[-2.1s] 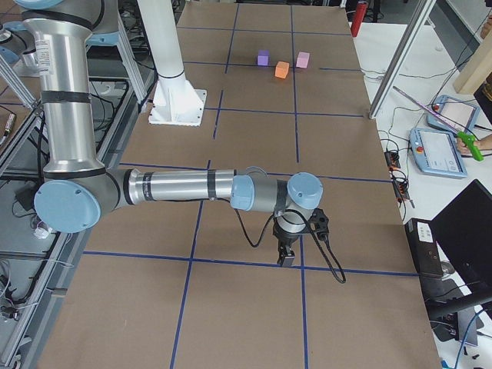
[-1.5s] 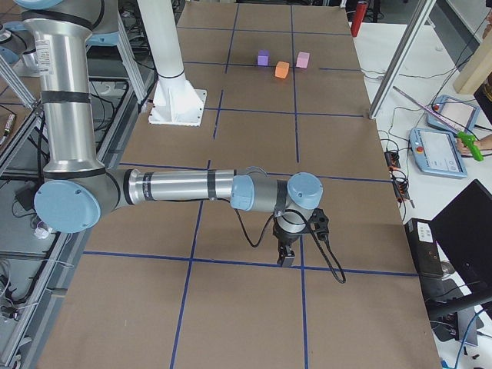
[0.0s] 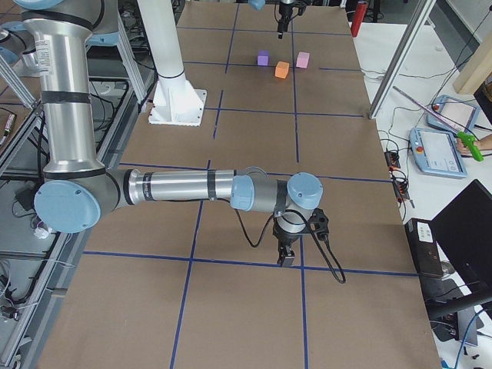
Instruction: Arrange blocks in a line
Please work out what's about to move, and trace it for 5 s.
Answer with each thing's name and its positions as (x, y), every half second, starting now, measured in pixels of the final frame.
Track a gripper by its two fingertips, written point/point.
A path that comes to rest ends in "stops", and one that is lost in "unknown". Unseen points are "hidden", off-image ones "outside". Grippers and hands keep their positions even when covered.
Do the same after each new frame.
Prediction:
orange block: (282, 70) (282, 70) (282, 70) (282, 70) (282, 70) (284, 69) (285, 67) (287, 60) (289, 42) (290, 32) (289, 37)
robot's left gripper: (282, 35)/(277, 41) (280, 48)/(276, 54) (279, 59)/(275, 66) (281, 64)/(277, 71) (282, 65)/(278, 72) (280, 69)/(276, 76) (278, 71)/(276, 76) (284, 61)/(282, 66) (285, 40)/(283, 45) (285, 32)/(283, 36) (282, 36)/(282, 40)

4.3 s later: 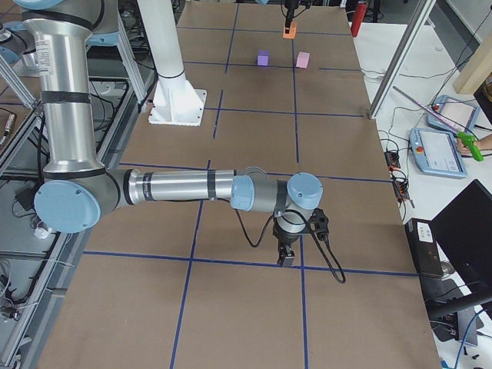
orange block: (290, 30) (289, 35) (288, 41) (287, 46) (286, 52) (284, 55) stops
robot's left gripper: (286, 32)/(284, 37) (282, 34)/(282, 38) (284, 42)/(284, 46) (281, 50)/(281, 54) (281, 53)/(280, 57) (279, 56)/(279, 60) (278, 58)/(278, 62) (278, 58)/(277, 62) (279, 56)/(278, 62) (280, 55)/(279, 61) (285, 49)/(284, 55)

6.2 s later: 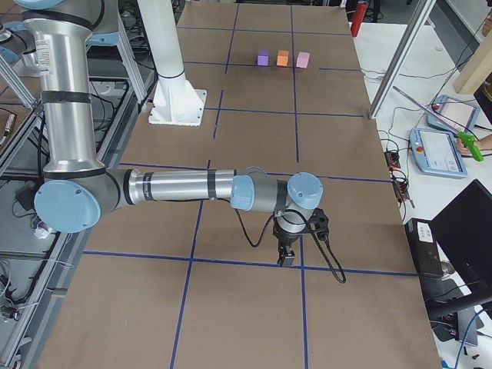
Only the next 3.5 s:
robot's left gripper: outside/(286, 5) outside/(279, 4) outside/(277, 5) outside/(278, 2) outside stops

